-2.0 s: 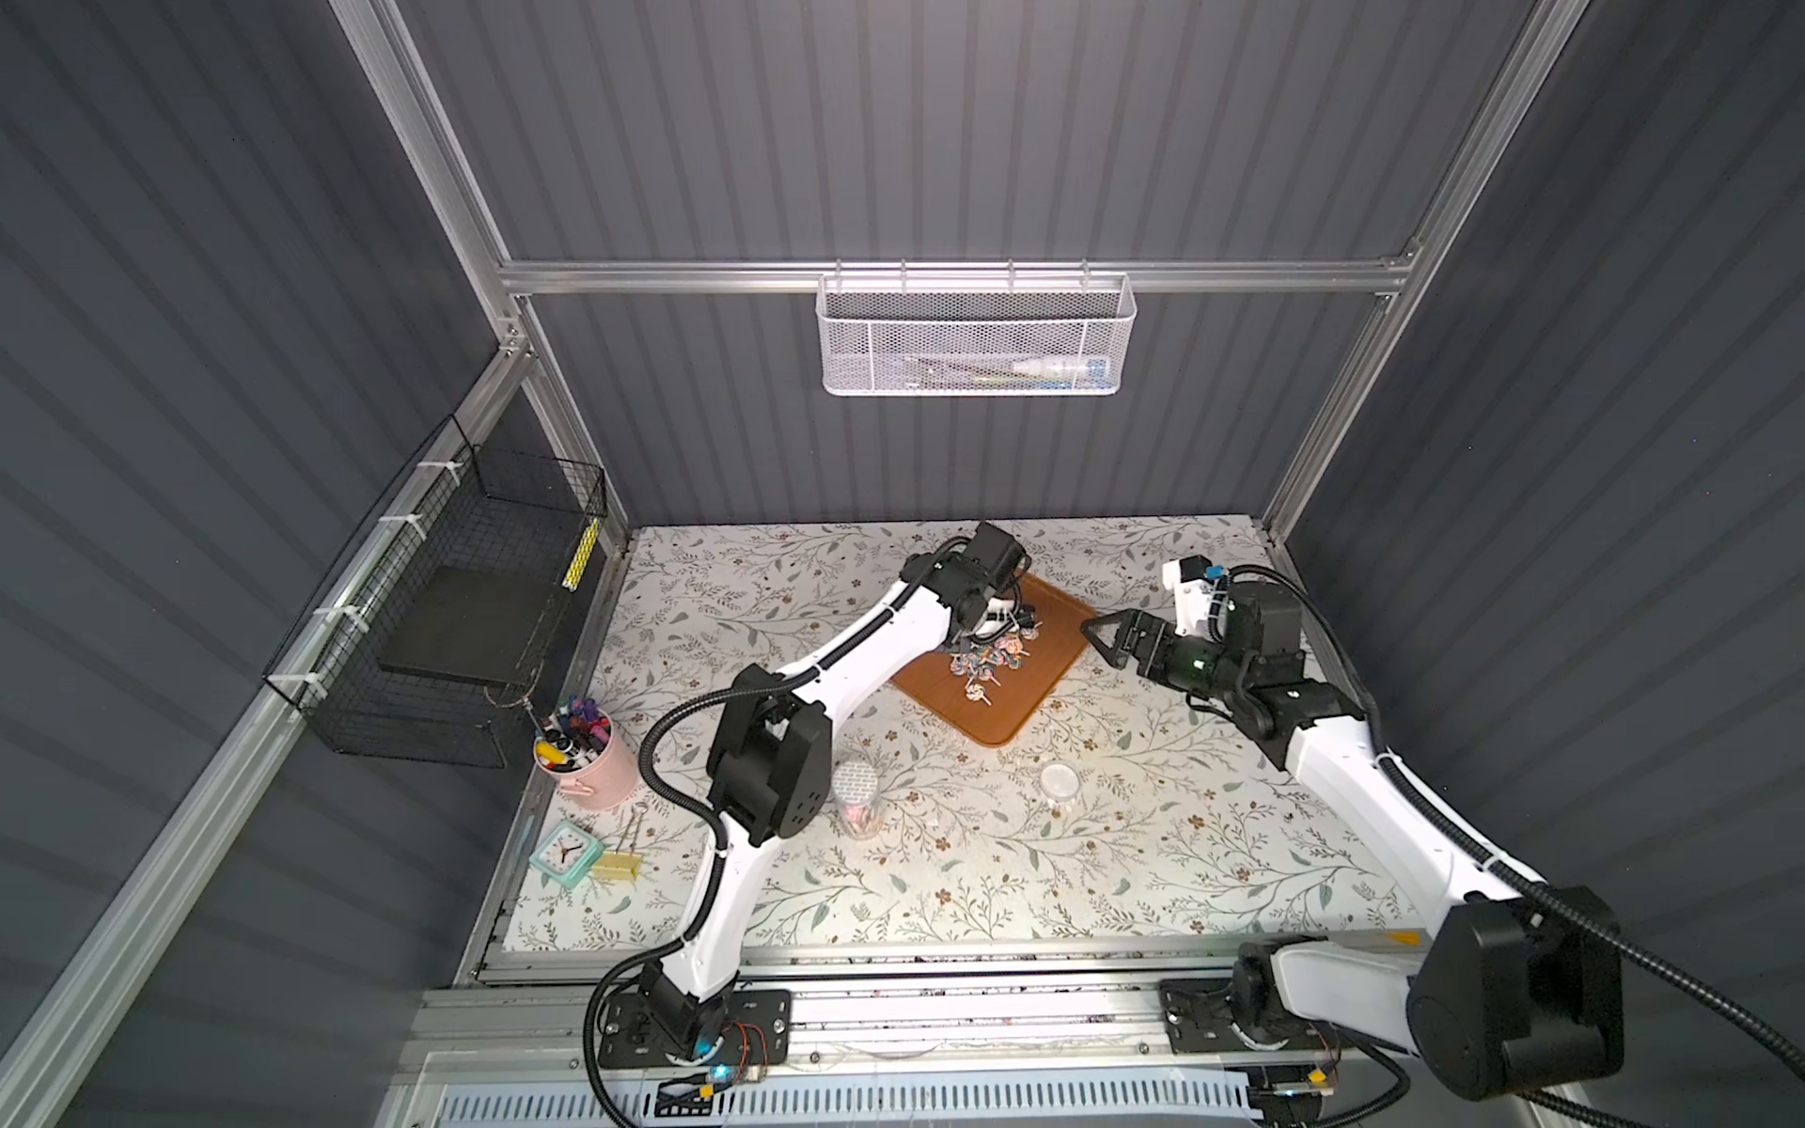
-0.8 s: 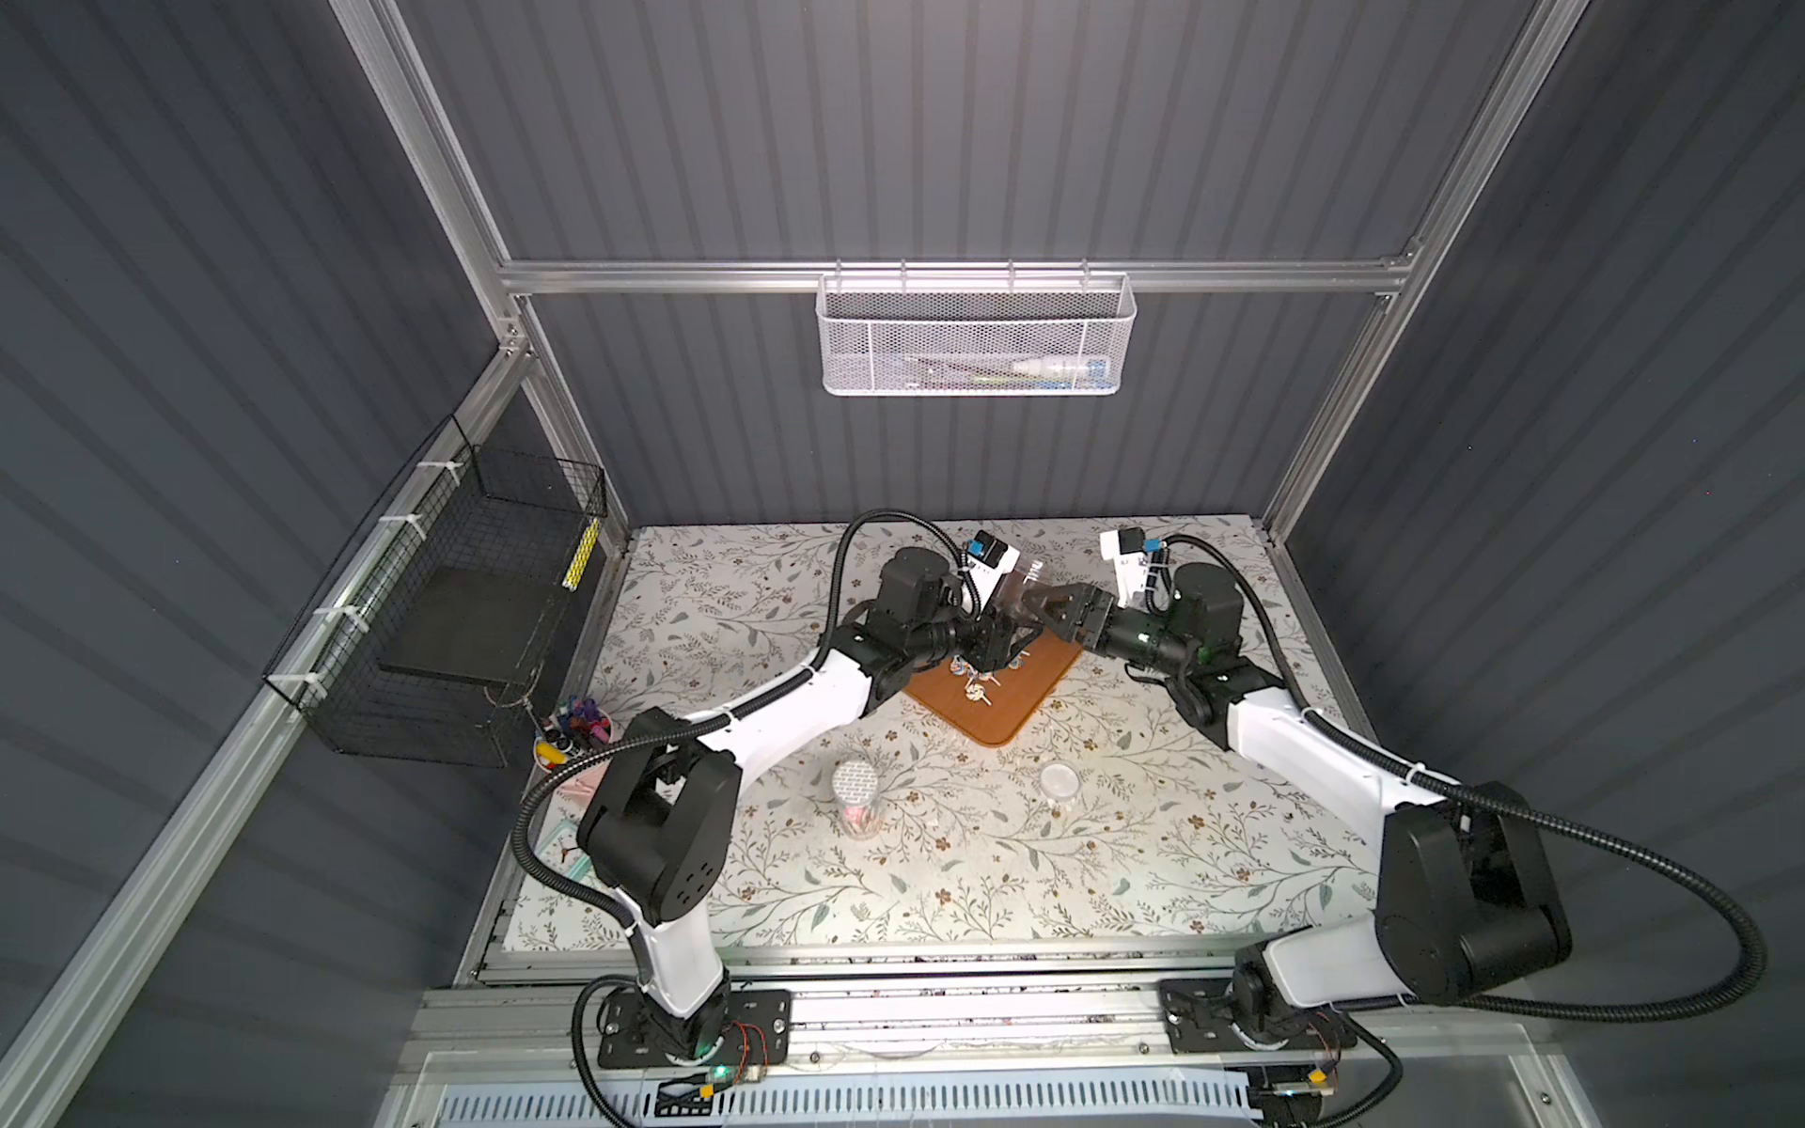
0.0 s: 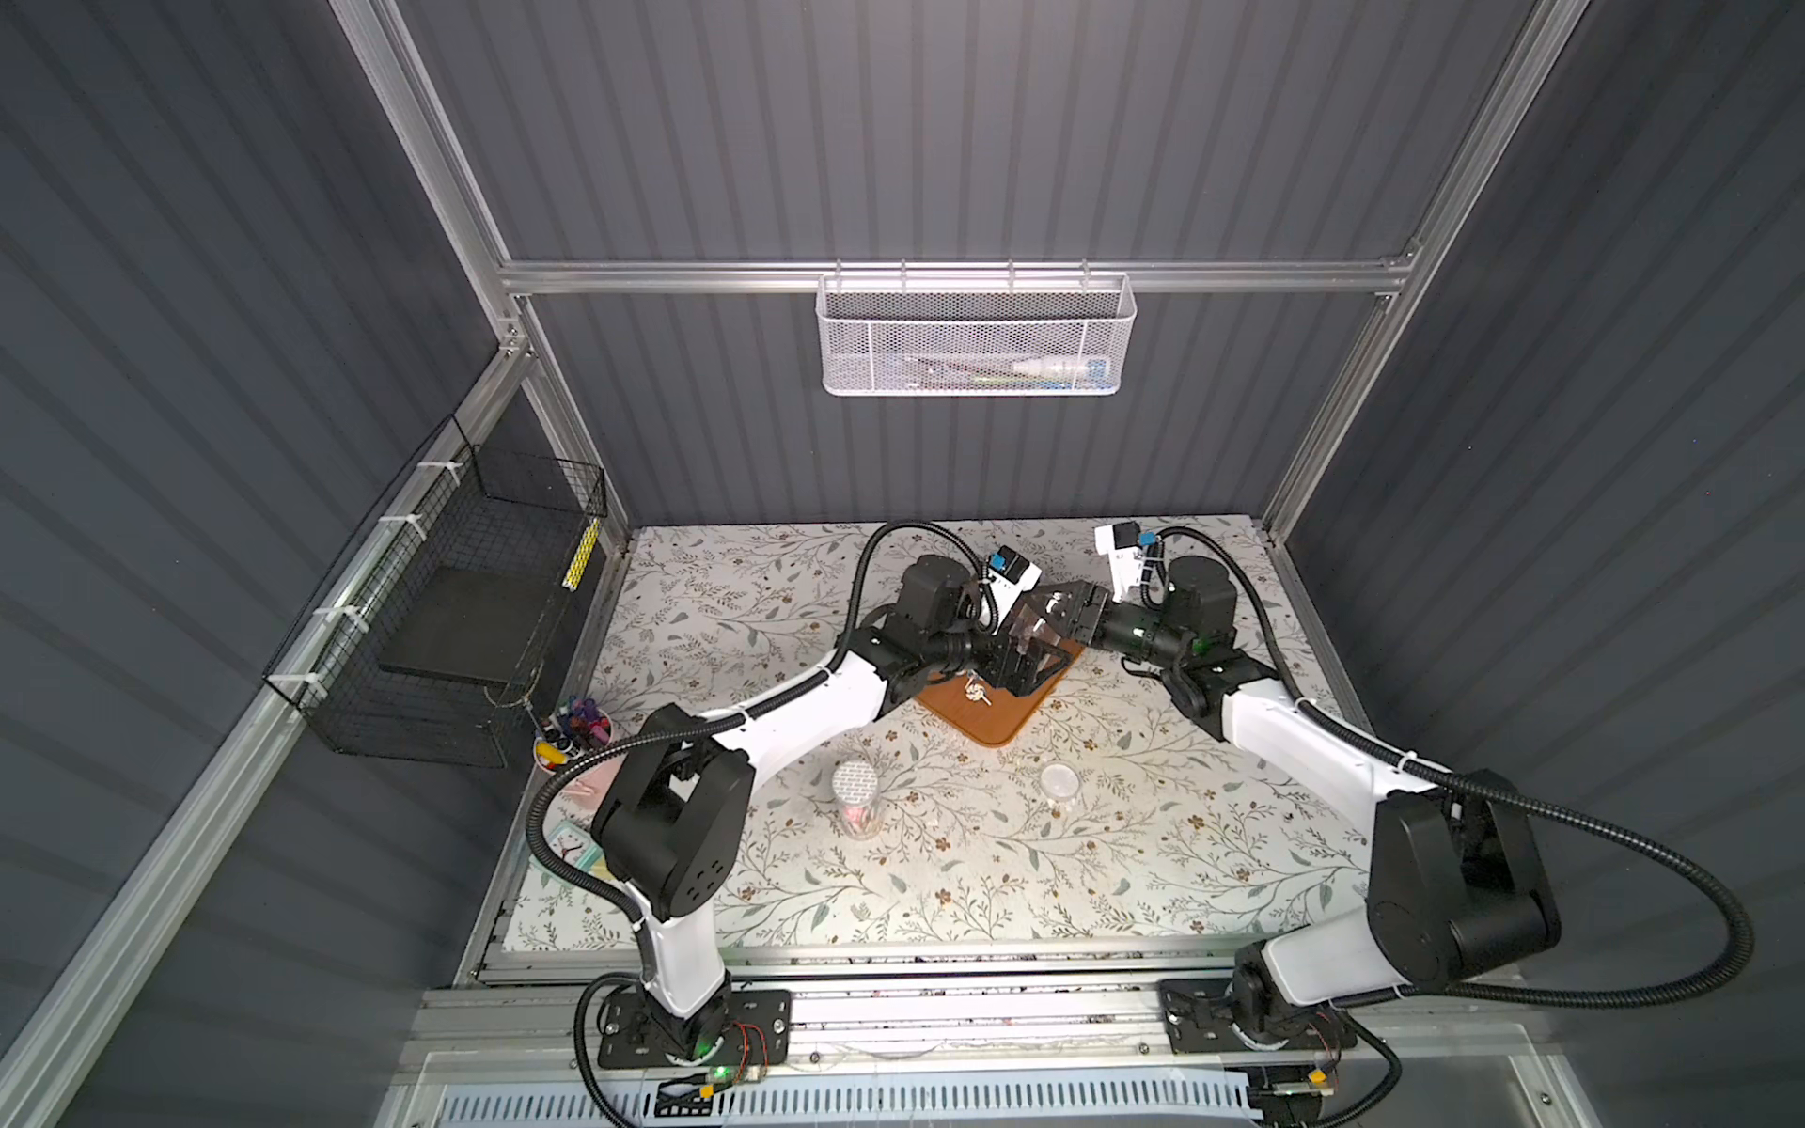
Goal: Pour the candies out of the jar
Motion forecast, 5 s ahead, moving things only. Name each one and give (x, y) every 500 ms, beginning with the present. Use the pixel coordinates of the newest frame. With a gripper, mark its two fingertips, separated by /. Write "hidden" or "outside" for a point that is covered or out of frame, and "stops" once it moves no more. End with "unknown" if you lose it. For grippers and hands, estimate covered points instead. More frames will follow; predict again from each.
empty clear plastic jar: (1035, 626) (1096, 666) (1126, 722) (1131, 722) (1131, 722) (1131, 722) hidden (1131, 722) stops
clear jar of colorful candies: (854, 798) (854, 798) (854, 798) (854, 798) (854, 798) (854, 798) (854, 798) (854, 798) (889, 762) (925, 724) (962, 685)
round patterned jar lid: (854, 778) (854, 778) (854, 778) (854, 778) (854, 778) (854, 778) (854, 778) hidden hidden hidden (976, 657)
robot's left gripper: (1021, 621)/(1065, 655) (957, 617)/(1013, 643) (904, 593)/(967, 613) (891, 600)/(955, 618) (886, 600)/(950, 617) (810, 600)/(876, 602) (734, 636)/(796, 615) (730, 636)/(791, 613) (728, 636)/(789, 613) (732, 638)/(793, 617) (803, 634)/(863, 636)
robot's right gripper: (1026, 595)/(1041, 599) (1101, 629)/(1130, 637) (1106, 681)/(1143, 682) (1114, 680)/(1152, 685) (1115, 677)/(1178, 690) (1095, 635)/(1158, 642) (893, 741)/(944, 709) (825, 797)/(873, 747) (831, 804)/(864, 767) (846, 789)/(873, 761) (950, 660)/(980, 647)

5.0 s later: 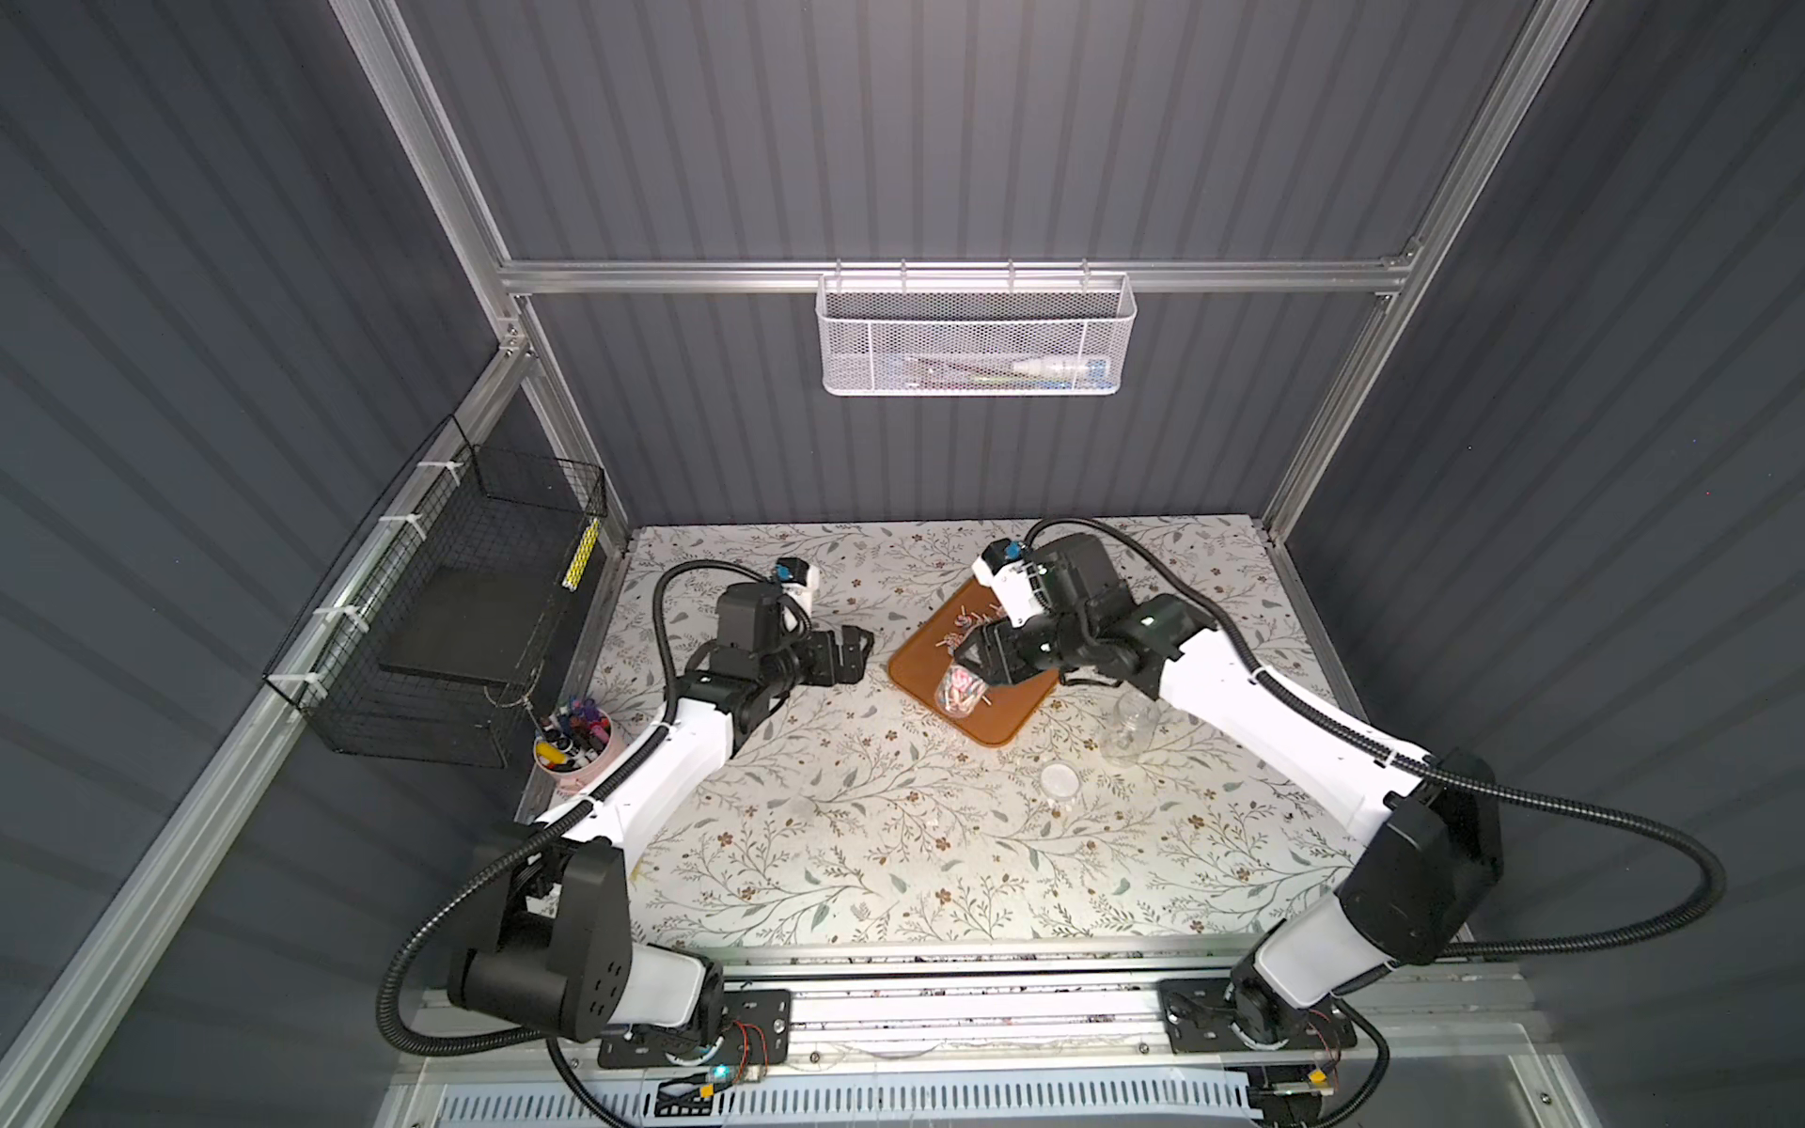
clear jar of colorful candies: (965, 682) (987, 656) (986, 652) stops
round patterned jar lid: (976, 657) (1004, 629) (1003, 627) (1007, 623) stops
robot's left gripper: (811, 634)/(871, 638) (932, 641)/(978, 684) (958, 641)/(998, 689) (968, 647)/(995, 681) (973, 651)/(994, 679) (966, 646)/(990, 673) (974, 655)/(998, 681) (972, 653)/(997, 678) stops
robot's right gripper: (958, 655)/(987, 642) (989, 628)/(1015, 623) (980, 632)/(1002, 628) (986, 627)/(1004, 630) (986, 623)/(1003, 627) (996, 611)/(1026, 621) (993, 608)/(1019, 623) (990, 609)/(1013, 621) stops

